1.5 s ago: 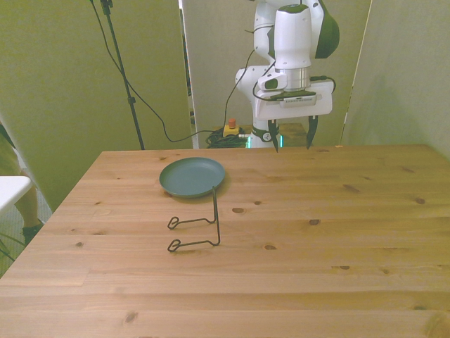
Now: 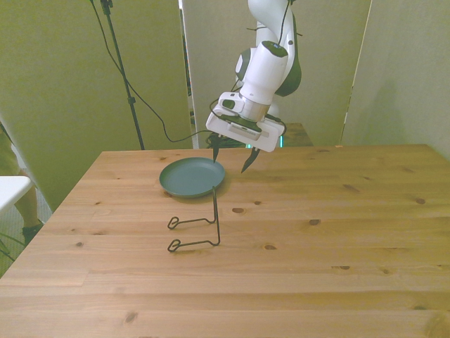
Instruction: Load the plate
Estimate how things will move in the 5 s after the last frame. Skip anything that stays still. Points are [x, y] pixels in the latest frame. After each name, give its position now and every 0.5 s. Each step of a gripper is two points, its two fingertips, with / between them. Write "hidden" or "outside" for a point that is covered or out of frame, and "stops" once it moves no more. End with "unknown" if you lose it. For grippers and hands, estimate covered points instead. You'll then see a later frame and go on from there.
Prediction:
teal plate: [192, 177] [192, 177] [192, 177] [187, 177] [189, 174] [195, 163] [206, 140] [221, 134] [210, 131] [196, 134] [194, 152]
robot gripper: [214, 163]/[241, 173] [207, 168]/[233, 177] [209, 173]/[223, 179] [215, 177]/[218, 179] [216, 174]/[219, 176] [220, 151]/[223, 153] [229, 114]/[233, 116] [243, 105]/[247, 107] [228, 99]/[233, 100] [213, 98]/[218, 98] [208, 113]/[213, 113]

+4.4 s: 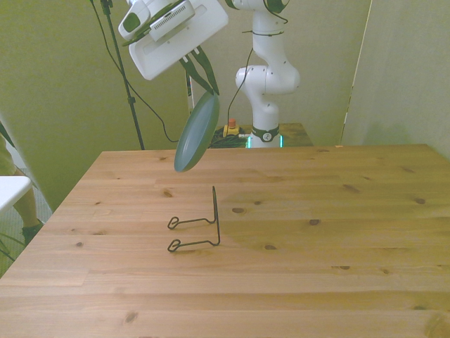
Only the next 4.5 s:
teal plate: [197, 131] [195, 149] [191, 163] [196, 175] [200, 188] [205, 197] [207, 197] [207, 199] [207, 201] [207, 204]
robot gripper: [214, 94]/[219, 95] [209, 111]/[214, 111] [202, 125]/[208, 125] [207, 136]/[213, 136] [210, 151]/[215, 149] [220, 160]/[225, 159] [221, 160]/[226, 159] [217, 161]/[223, 158] [213, 162]/[219, 158] [209, 163]/[215, 157]

